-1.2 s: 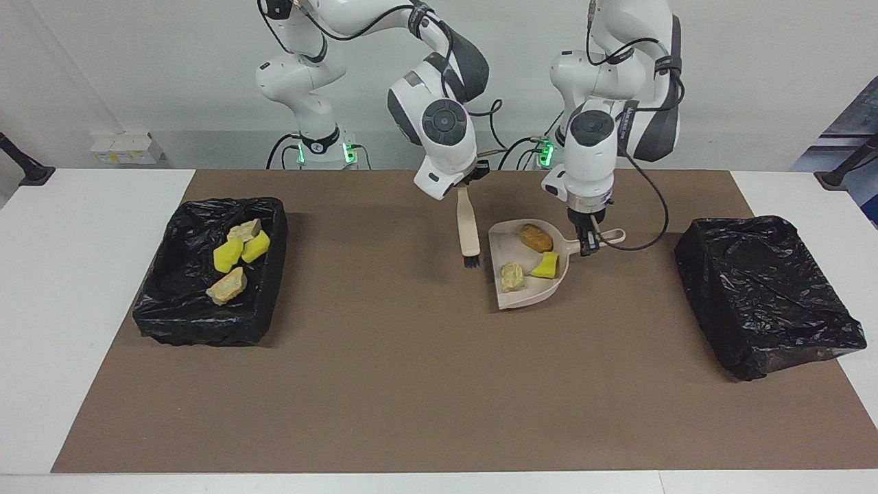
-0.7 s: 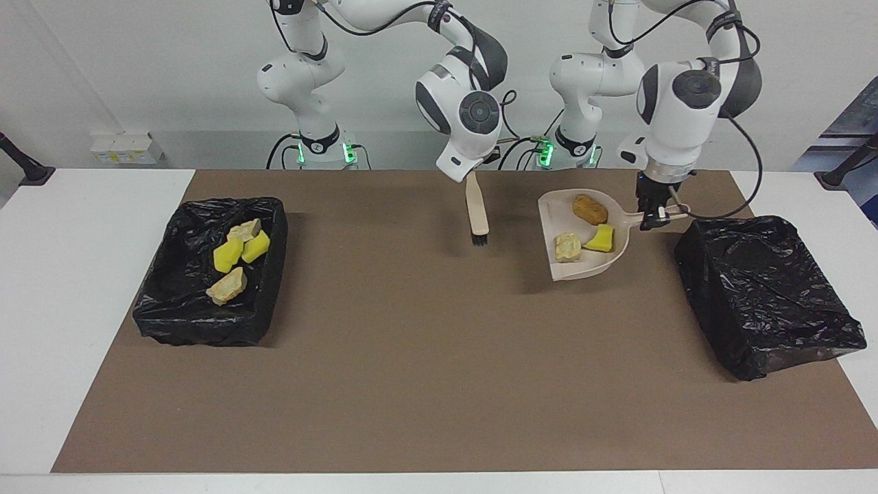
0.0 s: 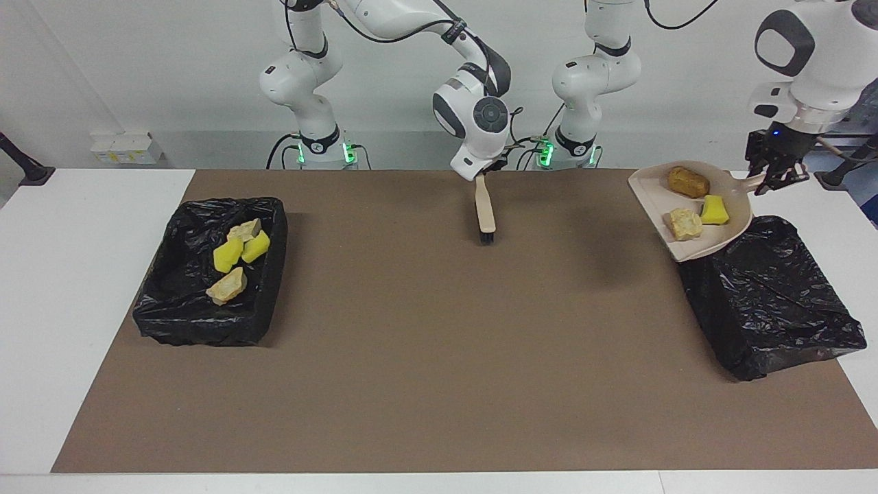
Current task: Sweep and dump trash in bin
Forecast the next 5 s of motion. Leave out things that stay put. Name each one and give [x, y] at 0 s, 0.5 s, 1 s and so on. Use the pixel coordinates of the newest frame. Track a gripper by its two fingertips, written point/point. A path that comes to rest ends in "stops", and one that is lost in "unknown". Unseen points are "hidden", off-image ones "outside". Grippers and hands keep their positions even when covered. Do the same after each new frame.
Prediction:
beige dustpan: [693, 209] [757, 205] [785, 221] [807, 235] [813, 235] [822, 226] [793, 227] [741, 236] [611, 255] [526, 294] [508, 316]
brown bread-like lump: [687, 181] [745, 177] [736, 215] [725, 248] [719, 254] [719, 254] [719, 254] hidden [719, 254] stops
pale pastry-like chunk: [683, 224] [752, 221] [742, 257] [734, 286] stops
yellow sponge wedge: [713, 210] [780, 206] [792, 227] [801, 246] [783, 257] [767, 263] hidden [771, 261] stops
robot's left gripper: [783, 174]/[793, 184] [869, 168]/outside outside [876, 190]/outside outside outside [875, 178]/outside [747, 198]/[755, 210] [621, 206]/[631, 216] [540, 244]/[552, 250] [508, 264]/[522, 266]
robot's right gripper: [472, 175]/[481, 175] [459, 171]/[488, 169] [432, 183]/[469, 180] [382, 190]/[422, 186] [316, 188]/[360, 181] [237, 190]/[284, 185] [179, 189]/[229, 191] [187, 184]/[237, 185] [207, 179]/[257, 178] stops

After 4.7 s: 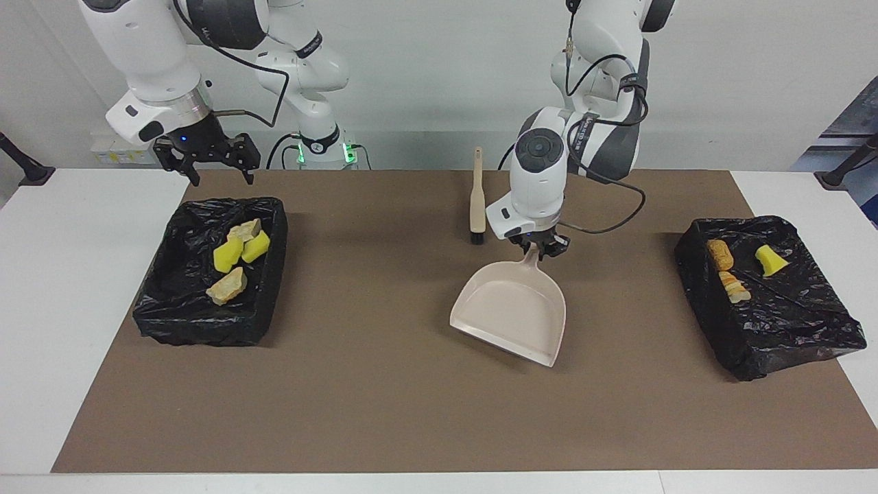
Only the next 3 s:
beige dustpan: [512, 310] [506, 320] [475, 334] stops
robot's left gripper: [527, 253]/[540, 258] [504, 265]/[517, 267] [473, 281]/[486, 282] [466, 282]/[490, 284] [506, 263]/[549, 264] [603, 207]/[650, 211] [648, 175]/[696, 178]
robot's right gripper: [198, 183]/[248, 182] [203, 179]/[253, 178] [204, 178]/[254, 177] [206, 178]/[256, 177] [213, 179]/[263, 176] stops

